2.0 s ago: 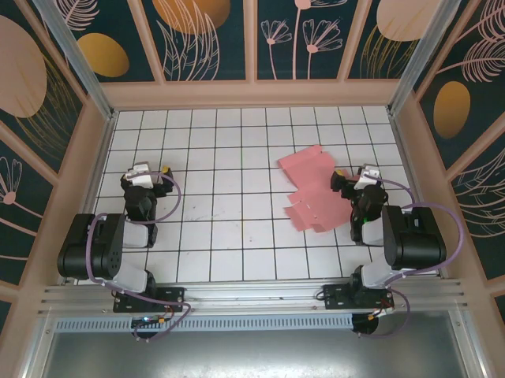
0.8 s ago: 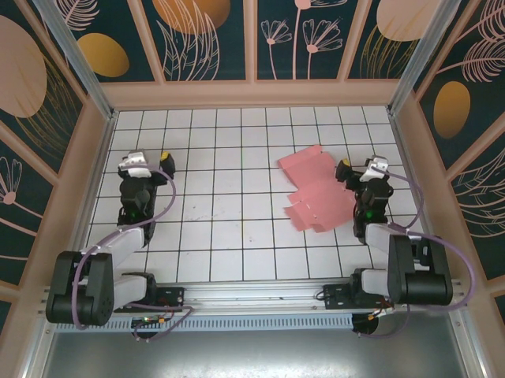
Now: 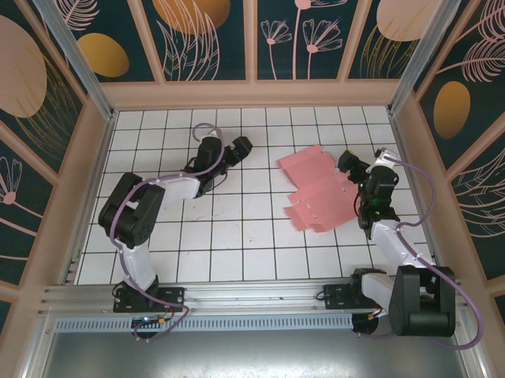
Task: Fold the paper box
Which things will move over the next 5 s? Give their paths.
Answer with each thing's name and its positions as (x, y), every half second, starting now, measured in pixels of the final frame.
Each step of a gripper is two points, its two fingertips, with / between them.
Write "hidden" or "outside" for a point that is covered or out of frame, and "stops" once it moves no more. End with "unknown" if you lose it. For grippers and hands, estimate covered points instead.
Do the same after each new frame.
pink paper box: (320, 189) (320, 189) (324, 191) (325, 191) (325, 191) (325, 191) (325, 191) (325, 191) (308, 191) (286, 191) (264, 191)
robot's left gripper: (232, 155)/(248, 143) (275, 164)/(286, 154) (289, 170)/(296, 163) (281, 176)/(291, 167) (292, 173)/(297, 168) (285, 177)/(291, 171) (290, 173)/(295, 169) (296, 175)/(296, 175) (253, 184)/(253, 184) (217, 199)/(221, 175) (235, 147)/(262, 148)
robot's right gripper: (349, 152)/(373, 163) (350, 152)/(373, 164) (351, 156)/(374, 168) (354, 158)/(377, 171) (353, 158)/(376, 171) (352, 158)/(375, 171) (352, 158)/(374, 171) (352, 159)/(374, 172) (343, 155)/(361, 169) (316, 160)/(331, 172) (304, 184)/(316, 198)

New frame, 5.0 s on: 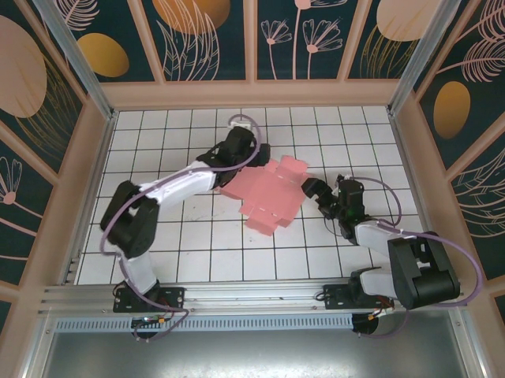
pink paper box: (264, 191) (264, 191) (266, 189) (265, 192) (264, 195) (263, 195) (263, 195) (262, 189) (262, 176) (265, 179) (264, 186)
robot's left gripper: (235, 147)/(262, 149) (236, 163)/(249, 165) (234, 180)/(245, 178) (230, 196)/(238, 188) (229, 195)/(238, 186) (229, 195)/(238, 186) (229, 195)/(238, 186) (212, 193)/(232, 180) (196, 185)/(218, 172) (201, 183)/(223, 172) (226, 149)/(248, 151)
robot's right gripper: (304, 184)/(316, 198) (295, 190)/(304, 201) (298, 184)/(303, 189) (298, 176)/(304, 182) (301, 186)/(307, 190) (302, 191)/(310, 197) (301, 195)/(305, 197) (303, 185)/(303, 185) (296, 174)/(296, 174) (302, 178)/(302, 178) (296, 171)/(296, 171)

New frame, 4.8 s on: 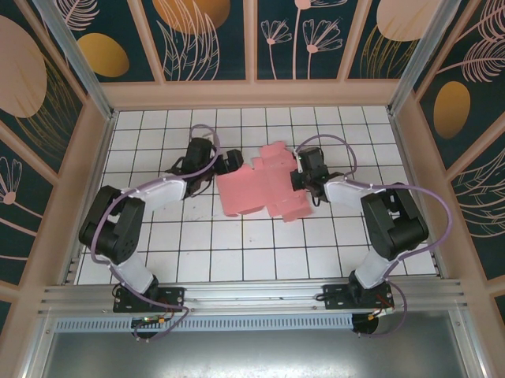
pink paper box: (264, 184) (264, 187) (264, 188) (264, 189) (265, 190) (268, 193) (270, 196) (269, 193) (268, 192) (268, 189) (266, 188)
robot's left gripper: (216, 163)/(238, 157) (227, 152)/(242, 157) (236, 161)/(245, 165) (239, 166)/(248, 170) (246, 169)/(253, 173) (254, 175)/(262, 179) (256, 184)/(264, 189) (256, 181)/(260, 184) (255, 180)/(256, 181) (251, 176)/(259, 180) (254, 133)/(270, 134)

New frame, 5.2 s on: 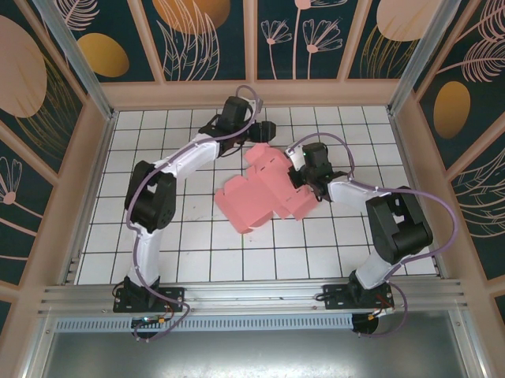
pink paper box: (265, 189) (265, 190) (263, 188) (261, 186) (263, 186) (265, 189) (264, 188) (262, 190) (260, 196) stops
robot's left gripper: (258, 128)/(273, 129) (266, 142)/(278, 143) (274, 167)/(284, 168) (279, 163)/(288, 162) (250, 148)/(262, 145) (231, 144)/(252, 140) (201, 147)/(223, 139) (194, 145)/(215, 137) (194, 147)/(215, 138) (205, 148)/(220, 142) (226, 155)/(234, 153)
robot's right gripper: (293, 167)/(293, 167) (293, 168)/(293, 168) (293, 168)/(293, 168) (291, 166)/(291, 165) (292, 166)/(292, 166) (290, 170)/(290, 170) (285, 167)/(286, 167) (272, 165)/(272, 165) (267, 176)/(267, 176) stops

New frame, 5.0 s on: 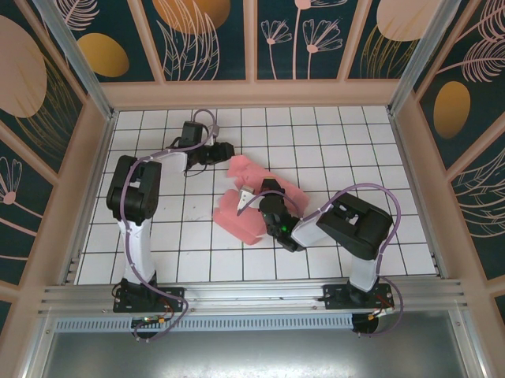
robot's left gripper: (226, 155)/(233, 153) (231, 166)/(238, 165) (238, 170)/(244, 170) (235, 177)/(243, 176) (232, 179)/(241, 181) (235, 174)/(243, 178) (238, 175)/(246, 179) (240, 174)/(248, 178) (242, 181)/(249, 186) (241, 179)/(249, 182) (244, 178)/(250, 180)

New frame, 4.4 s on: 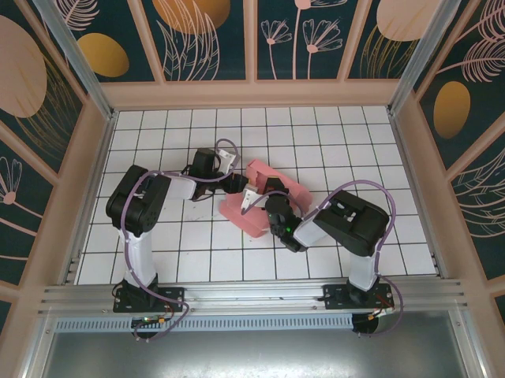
robot's left gripper: (241, 179)/(249, 182) (243, 178)/(249, 180) (246, 177)/(252, 179) (245, 176)/(251, 179) (246, 174)/(250, 177) (247, 172)/(249, 174) (250, 172)/(250, 172) (251, 173)/(251, 173) (251, 172)/(251, 172) (247, 176)/(247, 176) (243, 180)/(244, 180)
robot's right gripper: (271, 177)/(271, 177) (267, 177)/(267, 177) (268, 177)/(268, 177) (266, 178)/(266, 178) (266, 179)/(266, 179) (266, 179)/(266, 179) (266, 179)/(266, 179) (258, 188)/(269, 173) (264, 175)/(285, 166) (273, 139)/(288, 141) (252, 160)/(262, 161)

